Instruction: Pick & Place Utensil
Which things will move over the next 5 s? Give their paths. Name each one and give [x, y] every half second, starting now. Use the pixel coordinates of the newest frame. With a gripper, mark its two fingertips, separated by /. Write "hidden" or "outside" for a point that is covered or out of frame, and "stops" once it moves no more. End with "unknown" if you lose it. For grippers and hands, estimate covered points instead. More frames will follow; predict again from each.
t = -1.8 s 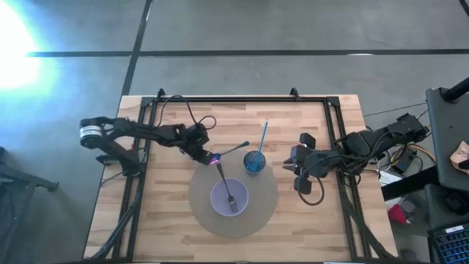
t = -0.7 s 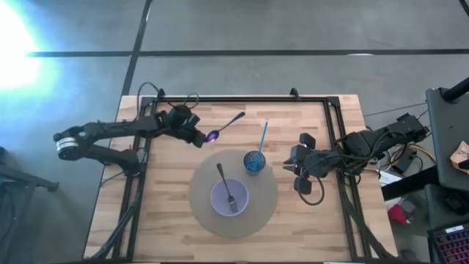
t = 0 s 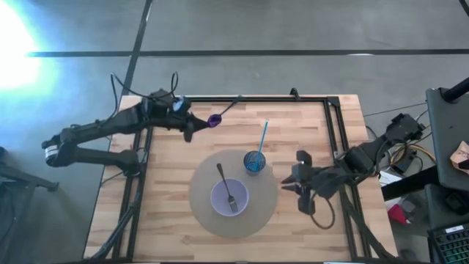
iridescent metal spoon: [224, 112] [225, 141] [226, 170] [228, 189] [233, 198] [235, 197] [236, 195] [237, 194] [239, 190] [241, 186] [252, 182]
robot's left gripper: [209, 123]/[209, 123] [213, 155]/[213, 155] [212, 175]/[212, 175] [213, 190]/[213, 190] [218, 197]/[218, 197] [222, 197]/[222, 197] [223, 195]/[223, 195] [223, 194]/[223, 194] [223, 193]/[222, 196] [222, 188]/[221, 197] [217, 183]/[215, 193]
robot's right gripper: [282, 187]/[282, 183] [266, 200]/[267, 196] [266, 210]/[266, 206] [255, 205]/[256, 201] [247, 206]/[250, 196] [241, 205]/[245, 195] [240, 199]/[243, 191] [242, 192]/[242, 191] [243, 192]/[243, 191] [246, 190]/[246, 190] [258, 180]/[258, 179]

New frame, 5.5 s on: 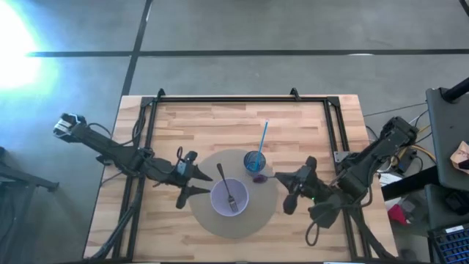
iridescent metal spoon: [268, 177] [256, 188] [243, 197] [238, 198] stops
robot's right gripper: [275, 173]/[275, 173] [270, 181]/[270, 181] [257, 190]/[257, 190] [247, 191]/[247, 191] [246, 192]/[246, 192] [247, 192]/[247, 192] [247, 193]/[247, 193] [246, 194]/[247, 194] stops

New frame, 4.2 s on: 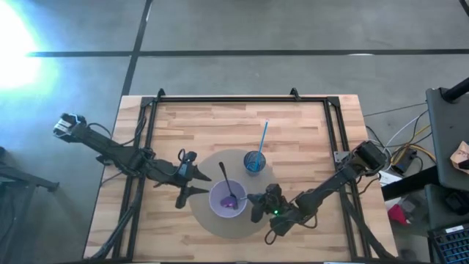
robot's left gripper: [211, 181]/[209, 191] [211, 181]/[209, 191] [211, 181]/[209, 191] [211, 181]/[209, 191] [211, 181]/[209, 191] [210, 179]/[208, 190] [197, 168]/[195, 173] [188, 169]/[188, 169] [180, 169]/[180, 169] stops
robot's right gripper: [248, 195]/[248, 195] [248, 195]/[249, 195] [246, 198]/[250, 195] [248, 197]/[252, 194] [252, 193]/[256, 190] [257, 187]/[261, 183] [270, 168]/[272, 164] [283, 164]/[283, 164] [294, 156]/[294, 156] [305, 150]/[305, 150] [308, 152]/[308, 152]

